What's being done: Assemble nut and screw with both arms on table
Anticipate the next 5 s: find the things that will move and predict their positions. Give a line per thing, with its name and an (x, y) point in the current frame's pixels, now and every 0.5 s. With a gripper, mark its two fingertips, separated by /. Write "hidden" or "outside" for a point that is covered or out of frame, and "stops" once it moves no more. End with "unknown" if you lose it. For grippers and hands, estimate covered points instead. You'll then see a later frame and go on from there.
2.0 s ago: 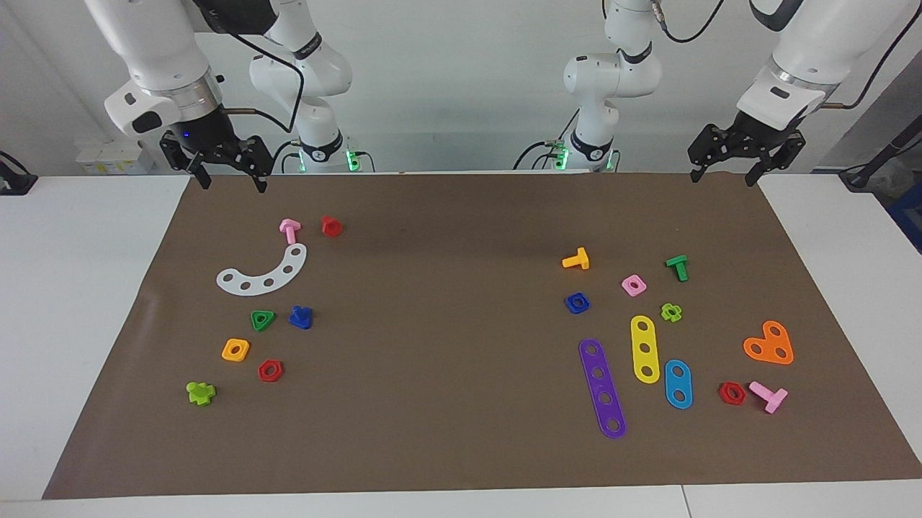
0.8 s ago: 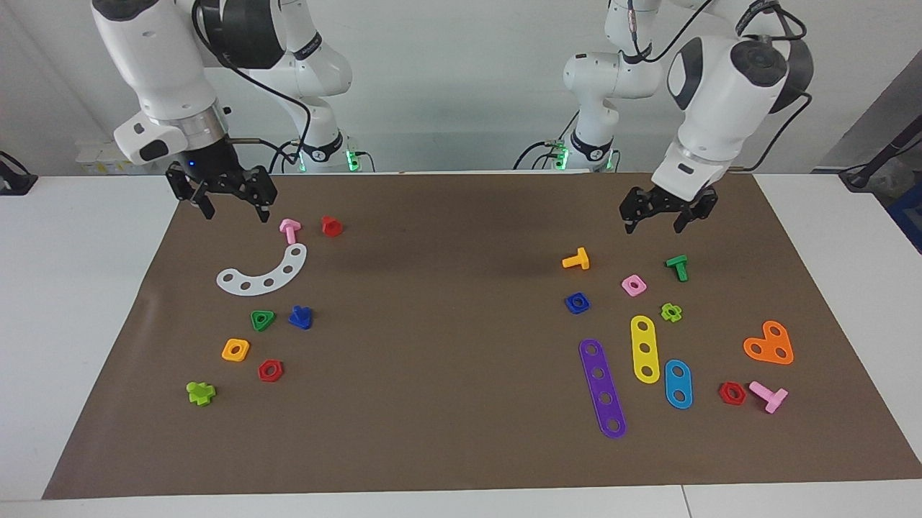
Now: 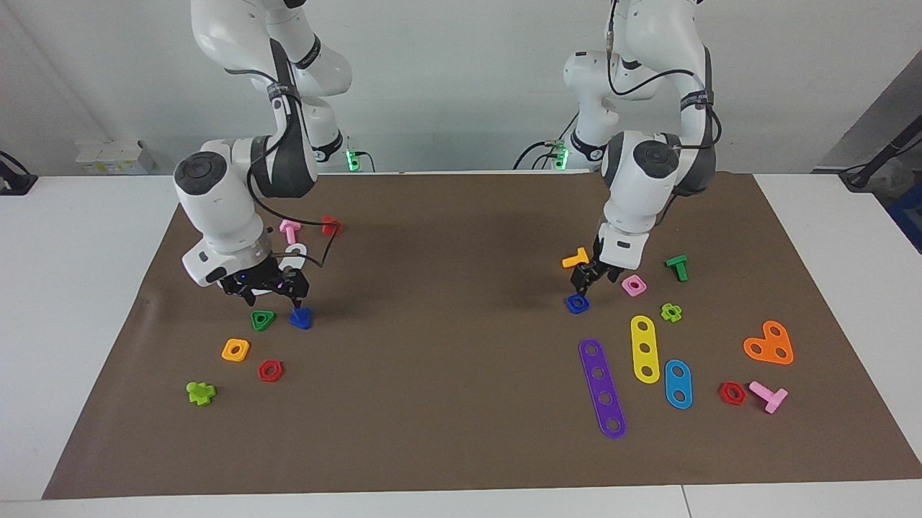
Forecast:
blue screw: (301, 318) (301, 318) (301, 318) (305, 318) (312, 318) (395, 298) (439, 287) stops
blue square nut: (576, 304) (576, 304) (579, 302) (584, 300) (588, 298) (574, 292) (547, 284) (514, 279) (478, 277) (458, 272) (446, 268)
robot's left gripper: (582, 292)/(612, 278) (567, 313)/(591, 302) (572, 309)/(589, 303) (575, 305)/(592, 299) (579, 304)/(597, 297) (565, 296)/(583, 290) (533, 289)/(552, 282) (503, 283)/(521, 275) (469, 286)/(487, 279) (447, 279)/(465, 272) (435, 273)/(452, 267)
robot's right gripper: (253, 302)/(296, 304) (279, 313)/(316, 312) (289, 315)/(313, 315) (296, 316)/(304, 316) (314, 315)/(322, 315) (397, 294)/(405, 294) (439, 284)/(446, 285) (425, 285)/(452, 287) (332, 278)/(373, 284) (253, 256)/(297, 261) (227, 214)/(276, 220)

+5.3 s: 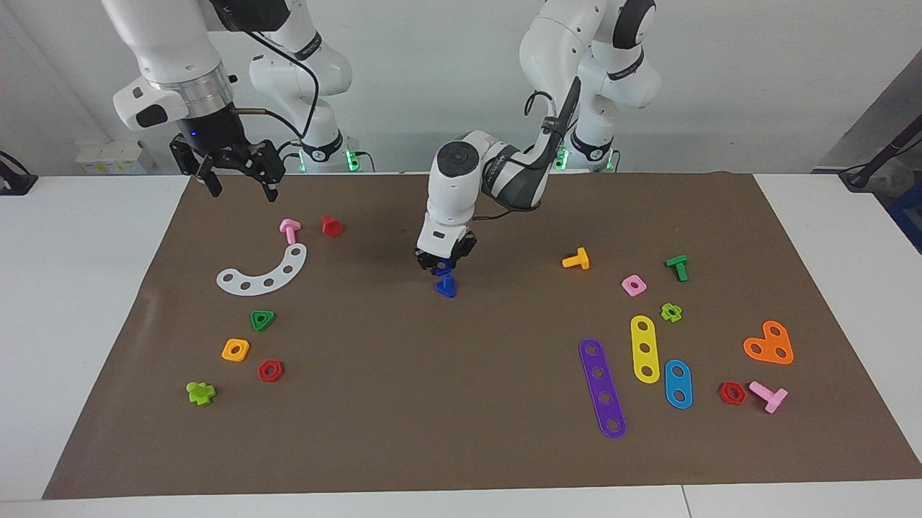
robot's left gripper: (432, 272)/(449, 266) (432, 275)/(449, 269) (429, 268)/(446, 262) (436, 280)/(453, 274) (439, 283)/(455, 276) (437, 284)/(458, 276) (452, 284)/(488, 269) (583, 249)/(625, 240) (710, 223)/(751, 219) (719, 197)/(768, 192) unknown

